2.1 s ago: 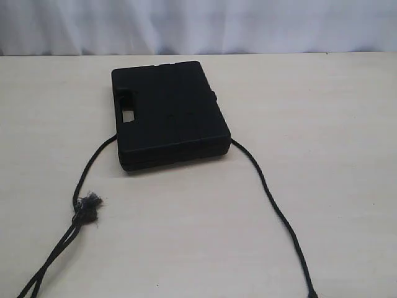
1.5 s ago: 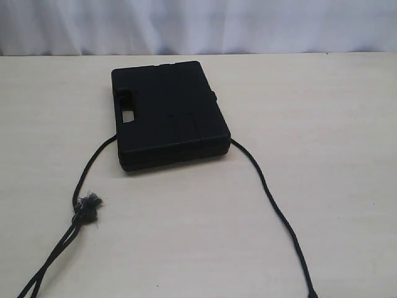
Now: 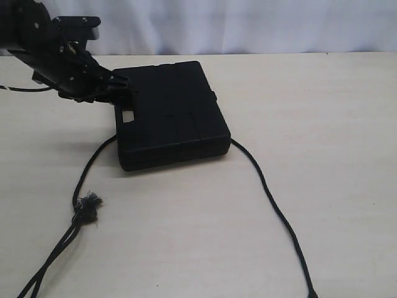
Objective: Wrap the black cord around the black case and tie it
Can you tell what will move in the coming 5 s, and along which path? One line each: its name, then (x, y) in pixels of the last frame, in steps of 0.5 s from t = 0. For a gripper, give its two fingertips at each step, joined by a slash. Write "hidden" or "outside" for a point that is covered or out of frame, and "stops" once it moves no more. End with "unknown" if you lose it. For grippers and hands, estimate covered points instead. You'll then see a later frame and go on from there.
black plastic case: (170, 115) (170, 115) (169, 116) (167, 121) (170, 115) (171, 111) (174, 109) (178, 106) (181, 104) stops
robot's left gripper: (96, 99)/(120, 101) (112, 116)/(134, 116) (123, 119)/(133, 118) (125, 118)/(133, 117) (126, 101)/(135, 99) (126, 90)/(136, 88) (131, 87)/(141, 83) (141, 78)/(152, 72) (147, 77)/(157, 70) stops
robot's right gripper: outside outside outside outside outside outside (216, 121)/(219, 118) (235, 125)/(237, 123) (209, 148)/(212, 145) (168, 179)/(214, 135) (161, 168)/(204, 127)

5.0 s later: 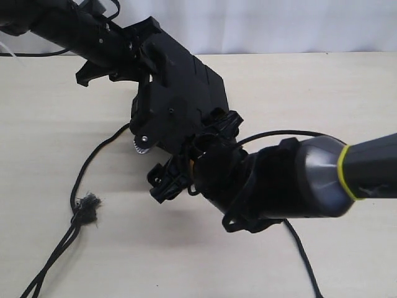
black cord: (160, 202) (160, 202) (160, 202) (160, 202) (160, 200) (160, 199) (160, 199) (162, 198) (175, 185) (177, 154) (176, 138)
robot's left gripper: (148, 76)/(158, 69) (148, 76)/(158, 69) (150, 70)/(161, 66) (141, 65)/(160, 64) (77, 74)/(77, 101) (68, 184)/(37, 198) (92, 208)/(61, 220) (97, 212)/(77, 221) (100, 201)/(87, 211) (64, 108)/(67, 116) (65, 86)/(73, 91)
robot's right gripper: (161, 168)/(204, 127) (157, 153)/(199, 115) (163, 147)/(196, 119) (162, 146)/(195, 118) (173, 137)/(205, 114) (173, 136)/(204, 112) (174, 137)/(204, 112) (174, 137)/(204, 112) (176, 138)/(207, 114) stops

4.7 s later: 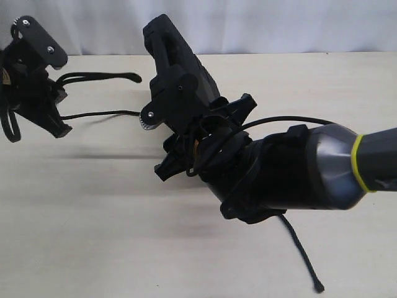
black plastic case: (189, 99) (189, 99) (189, 99) (189, 98) (188, 98) (189, 102) (190, 105) stops
black cord: (172, 139) (179, 138) (188, 137) (200, 138) (208, 138) stops
robot's left gripper: (57, 90)/(64, 97) (71, 96)/(78, 101) (101, 97)/(108, 102) (130, 102)/(137, 107) (139, 83)/(145, 88) (139, 88)/(145, 94) (139, 90)/(145, 95) (139, 91)/(144, 97) stops
robot's right gripper: (177, 138)/(207, 114) (177, 138)/(208, 114) (177, 137)/(208, 115) (176, 138)/(207, 115) (176, 146)/(204, 120) (187, 151)/(211, 122) (192, 161)/(231, 126) (178, 117)/(227, 84) (194, 72)/(229, 70) (184, 83)/(214, 94) (192, 77)/(201, 84)

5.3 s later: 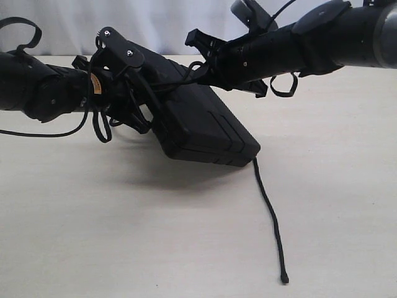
black plastic case: (190, 107) (190, 114) (192, 135) stops
black cord: (210, 139) (211, 139) (217, 143) (217, 143) (217, 142) (217, 142) (217, 142) (218, 143) stops
robot's left gripper: (137, 94)/(143, 99) (129, 93)/(147, 111) (119, 66)/(138, 91) (156, 67)/(172, 92) (167, 78)/(180, 94) (176, 95)/(177, 96) (176, 104)/(177, 105) (182, 107)/(182, 109) (182, 112)/(183, 113) (183, 109)/(184, 110) (181, 94)/(189, 112)
robot's right gripper: (196, 77)/(198, 79) (195, 70)/(197, 72) (195, 70)/(197, 71) (193, 70)/(195, 71) (193, 70)/(195, 71) (191, 72)/(193, 73) (215, 61)/(237, 49) (230, 86)/(224, 55) (202, 99)/(194, 79) (196, 88)/(196, 85) (195, 82)/(197, 81)

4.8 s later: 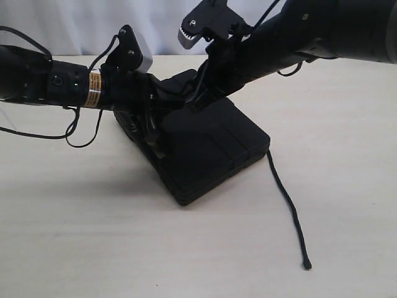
robot's left gripper: (183, 101)/(185, 106) (179, 91)/(189, 115) (167, 67)/(181, 88) (171, 62)/(185, 82) (181, 69)/(195, 92) (180, 77)/(193, 99) (164, 58)/(181, 76) (163, 59)/(180, 76) (159, 59)/(177, 75) (171, 70)/(184, 89) (175, 78)/(183, 93)
robot's right gripper: (195, 85)/(197, 83) (197, 82)/(199, 81) (197, 82)/(200, 81) (195, 82)/(198, 80) (194, 82)/(196, 81) (192, 77)/(195, 76) (192, 78)/(194, 77) (191, 99)/(194, 98) (181, 95)/(204, 88) (287, 120)/(312, 116) (284, 165)/(308, 162)

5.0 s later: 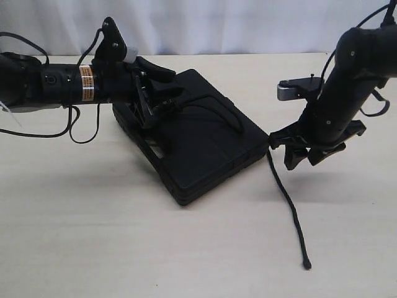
black cord: (226, 145) (226, 145) (226, 145) (226, 145) (226, 145) (228, 142) (232, 141) (234, 138) (231, 127) (223, 123) (221, 122)
robot's left gripper: (175, 78)/(183, 93) (192, 87)/(199, 103) (201, 81)/(207, 100) (208, 84)/(212, 102) (213, 92)/(216, 110) (216, 92)/(216, 94) (222, 94)/(222, 96) (227, 99)/(227, 101) (232, 121)/(232, 122) (238, 137)/(237, 139) (240, 123)/(239, 124)
robot's right gripper: (284, 165)/(308, 162) (277, 185)/(301, 182) (280, 180)/(303, 175) (279, 176)/(302, 172) (279, 176)/(301, 171) (279, 176)/(301, 172) (274, 188)/(296, 185) (289, 180)/(291, 180) (290, 126)/(293, 126) (268, 88)/(270, 89) (259, 87)/(261, 89)

